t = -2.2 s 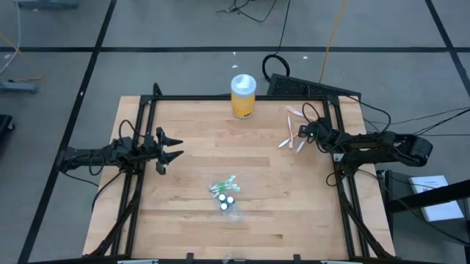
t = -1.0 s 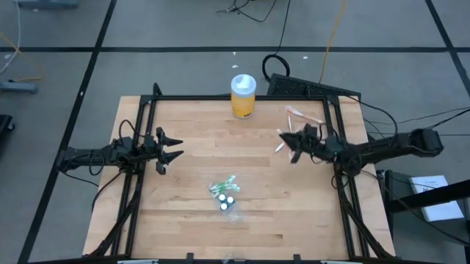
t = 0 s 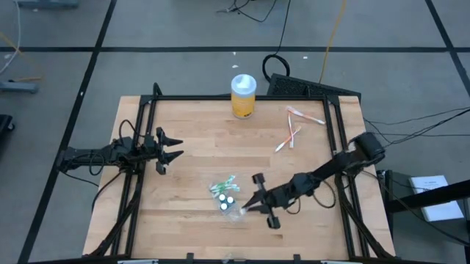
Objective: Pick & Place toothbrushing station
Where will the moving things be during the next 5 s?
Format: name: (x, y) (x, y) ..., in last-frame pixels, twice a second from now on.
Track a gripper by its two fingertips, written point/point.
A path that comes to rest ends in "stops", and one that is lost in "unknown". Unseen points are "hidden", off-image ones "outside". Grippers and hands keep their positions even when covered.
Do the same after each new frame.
orange and white toothbrush: (251, 210) (236, 214) (227, 216) (226, 215) stops
robot's right gripper: (243, 210)/(243, 209) (223, 220)/(222, 219) (216, 216)/(216, 216) (216, 218)/(215, 216) (215, 219)/(214, 216) (216, 221)/(213, 213) (215, 221)/(213, 211) (244, 188)/(244, 179) (271, 145)/(278, 136) (294, 124)/(304, 122) (291, 128)/(300, 126)

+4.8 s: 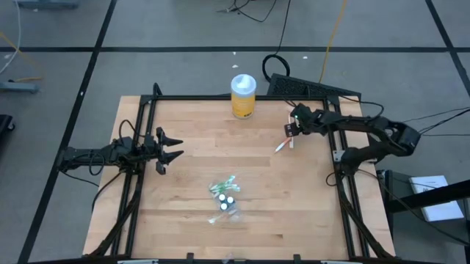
orange and white toothbrush: (290, 132) (290, 132) (289, 132) (289, 132) (289, 132) (289, 132) (290, 132) (291, 132) (288, 136) (282, 144) (282, 145)
orange and white toothbrush: (288, 139) (287, 139) (287, 140) (290, 143) (293, 145) (296, 145) (298, 145) (301, 144) (299, 140) (286, 132) (272, 139)
robot's right gripper: (293, 127)/(302, 125) (290, 128)/(299, 127) (291, 127)/(297, 127) (288, 125)/(292, 124) (288, 125)/(290, 124) (290, 128)/(295, 126) (295, 130)/(298, 129) (294, 128)/(296, 128) (291, 121)/(293, 120) (276, 113)/(278, 112) (259, 129)/(260, 127)

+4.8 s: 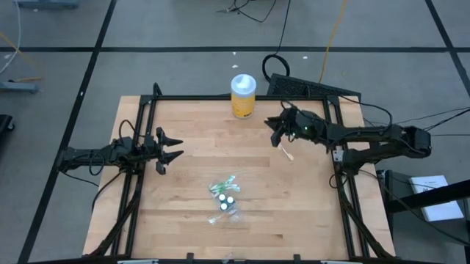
orange and white toothbrush: (275, 128) (267, 156) (258, 183) (245, 204) (232, 212) stops
robot's right gripper: (265, 119)/(266, 117) (256, 149)/(257, 147) (259, 180)/(258, 178) (244, 204)/(243, 201) (226, 208)/(225, 205) (223, 207)/(222, 204) (223, 208)/(222, 205) (223, 208)/(222, 205) (224, 211)/(222, 201) (241, 181)/(241, 172) (273, 147)/(277, 140)

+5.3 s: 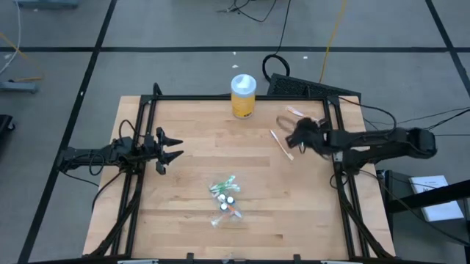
orange and white toothbrush: (305, 116) (305, 116) (305, 117) (301, 120) (294, 124) (287, 130) (282, 135) (281, 136) (282, 132) (282, 128) (281, 126)
robot's right gripper: (294, 126)/(301, 122) (305, 111)/(312, 110) (299, 119)/(306, 117) (288, 118)/(294, 116) (287, 117)/(293, 115) (267, 136)/(270, 132) (273, 149)/(275, 145) (295, 149)/(300, 145) (295, 139)/(300, 134) (280, 115)/(286, 111) (290, 119)/(297, 118)

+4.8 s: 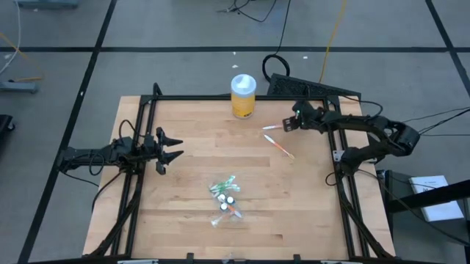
orange and white toothbrush: (281, 126) (281, 126) (278, 123) (276, 120) (273, 119) (263, 122) (261, 136) (262, 172) (255, 202) (234, 213) (222, 211)
robot's right gripper: (290, 119)/(297, 118) (293, 124)/(299, 124) (290, 120)/(296, 121) (286, 115)/(292, 116) (287, 113)/(287, 113) (273, 109)/(273, 109) (265, 127)/(265, 127) (268, 166)/(268, 166) (258, 194)/(258, 194) (239, 209)/(239, 209) (231, 205)/(231, 205)

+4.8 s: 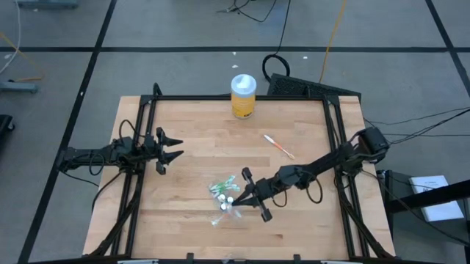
orange and white toothbrush: (279, 147) (279, 147) (279, 147) (279, 147) (279, 147) (279, 147) (276, 147) hidden hidden (285, 165) (285, 164)
orange and white toothbrush: (226, 210) (215, 212) (204, 214) (192, 216) stops
robot's right gripper: (232, 205)/(232, 205) (230, 201)/(230, 201) (229, 201)/(229, 201) (261, 154)/(262, 150) (277, 153)/(282, 146) (267, 138)/(271, 133) (255, 154)/(257, 149) (278, 184)/(279, 180) (274, 156)/(277, 149) (268, 156)/(271, 147) (269, 153)/(271, 150)

